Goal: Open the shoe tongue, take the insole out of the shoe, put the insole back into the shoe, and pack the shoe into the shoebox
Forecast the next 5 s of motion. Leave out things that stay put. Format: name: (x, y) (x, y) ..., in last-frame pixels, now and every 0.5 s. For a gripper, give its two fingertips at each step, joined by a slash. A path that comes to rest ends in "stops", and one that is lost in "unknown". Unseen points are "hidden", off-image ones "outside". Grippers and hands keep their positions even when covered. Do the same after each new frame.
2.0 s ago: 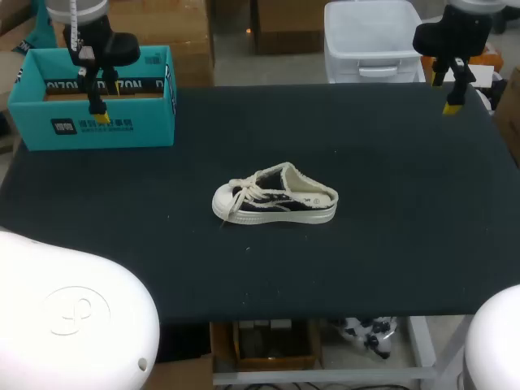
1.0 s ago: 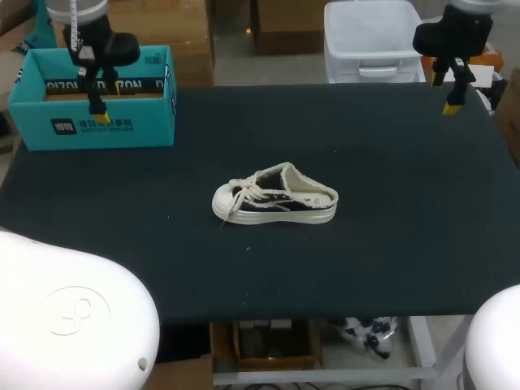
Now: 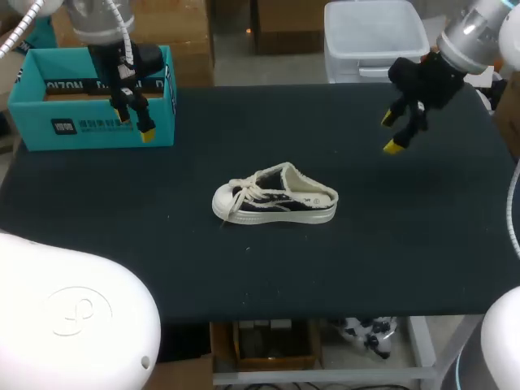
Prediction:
left gripper: (147, 142)/(123, 124) (160, 149)/(125, 134) (182, 160)/(142, 150) (198, 168)/(154, 162) (204, 172)/(161, 166) (211, 176)/(167, 171) (214, 178)/(171, 173) (222, 180)/(179, 174) (249, 180)/(208, 176) (276, 181)/(238, 178) (287, 180)/(257, 179)
right gripper: (386, 151)/(382, 124) (370, 170)/(366, 143) (350, 190)/(347, 162) (334, 205)/(334, 176) (326, 212)/(329, 182) (317, 220)/(324, 188) (312, 222)/(320, 189) stops

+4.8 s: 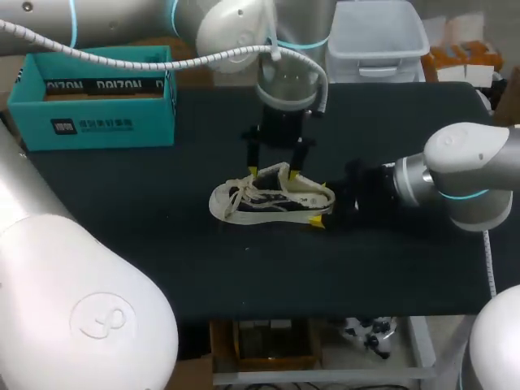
left gripper: (292, 181)/(255, 179) (281, 179)/(261, 180) (265, 178)/(259, 180) (236, 177)/(228, 177) (240, 174)/(225, 176) (244, 164)/(233, 163) (253, 162)/(249, 158) (267, 169)/(266, 163) (275, 186)/(274, 175) (270, 202)/(271, 189) (269, 207)/(270, 193)

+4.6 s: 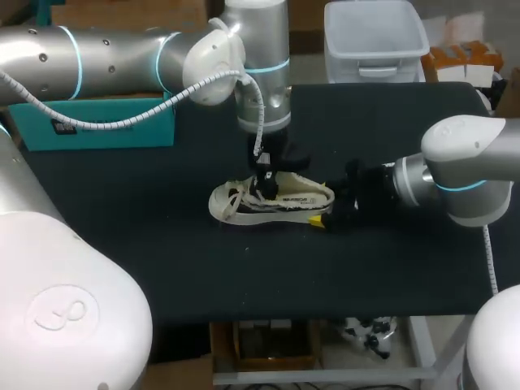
left gripper: (269, 205)/(270, 192) (269, 207)/(269, 193) (268, 209)/(269, 195) (270, 210)/(270, 196) (273, 209)/(273, 194) (275, 206)/(275, 193) (276, 204)/(276, 193) (278, 202)/(279, 190) (284, 189)/(287, 176) (281, 195)/(284, 181) (279, 200)/(281, 185)

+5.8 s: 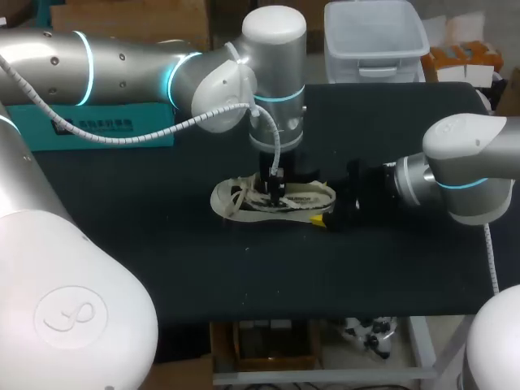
blue and white insole: (275, 199) (275, 198) (276, 196) (277, 194) (278, 192) (283, 188) (288, 179) (277, 167) (245, 153) (210, 144) (168, 155)
left gripper: (275, 207)/(276, 193) (275, 206)/(276, 193) (277, 203)/(278, 191) (280, 201)/(280, 190) (285, 197)/(285, 190) (292, 190)/(294, 183) (296, 178)/(300, 170) (281, 166)/(284, 157) (250, 153)/(250, 146) (215, 145)/(213, 139) (174, 154)/(172, 148)
right gripper: (310, 220)/(318, 189) (310, 220)/(318, 189) (311, 219)/(318, 188) (311, 219)/(318, 188) (311, 218)/(318, 188) (311, 219)/(318, 188) (311, 220)/(317, 189) (312, 213)/(318, 182) (318, 193)/(322, 163) (317, 177)/(318, 148) (292, 174)/(293, 147)

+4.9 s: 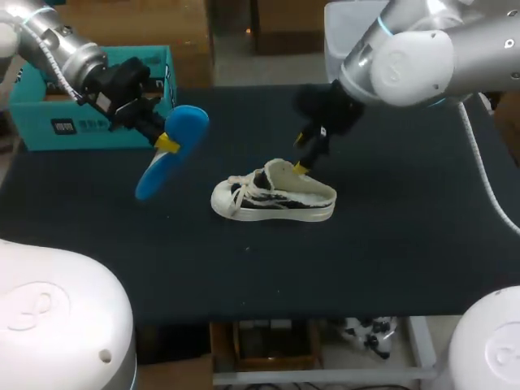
black and white canvas shoe: (273, 195) (273, 195) (273, 195) (273, 197) (277, 186) (277, 196) (280, 197) (284, 199) stops
blue and white insole: (171, 152) (154, 165) (148, 171) (144, 171) (159, 156) (179, 141) (189, 142) (193, 144) (198, 148) (201, 154) (222, 153)
left gripper: (178, 151)/(175, 145) (159, 165)/(158, 159) (154, 171)/(152, 165) (150, 171)/(148, 165) (164, 156)/(162, 151) (184, 141)/(181, 136) (195, 142)/(191, 139) (198, 145)/(194, 141) (203, 149)/(199, 145) (205, 155)/(202, 151) (225, 153)/(223, 148)
right gripper: (294, 171)/(295, 144) (281, 186)/(284, 159) (281, 188)/(284, 169) (280, 182)/(282, 176) (287, 169)/(291, 166) (289, 184)/(295, 180) (294, 189)/(299, 188) (292, 185)/(321, 181) (296, 178)/(338, 174) (302, 171)/(342, 174) (311, 166)/(350, 180)

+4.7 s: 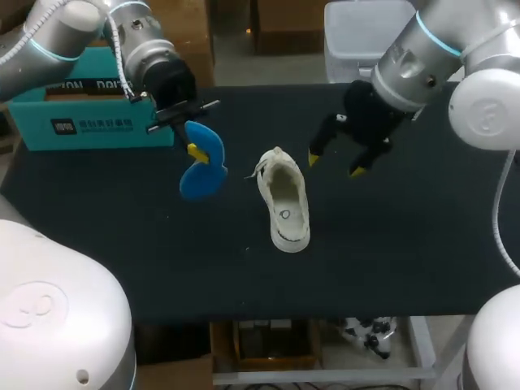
blue and white insole: (204, 162) (234, 148) (235, 133) (241, 136) (252, 151) (262, 164) (269, 171) (277, 178) (284, 181) (292, 175) (297, 172)
left gripper: (207, 163)/(206, 158) (237, 147)/(235, 142) (236, 129)/(234, 124) (244, 133)/(241, 128) (254, 150)/(254, 145) (263, 163)/(266, 157) (269, 169)/(276, 162) (276, 175)/(287, 168) (278, 181)/(296, 169) (276, 185)/(302, 162) (274, 188)/(305, 158)
right gripper: (310, 167)/(350, 176) (312, 165)/(350, 183) (309, 158)/(344, 186) (312, 157)/(342, 194) (311, 153)/(335, 193) (308, 153)/(326, 192) (303, 160)/(315, 192) (298, 167)/(305, 192) (296, 174)/(299, 191) (298, 179)/(300, 191) (299, 182)/(301, 190)

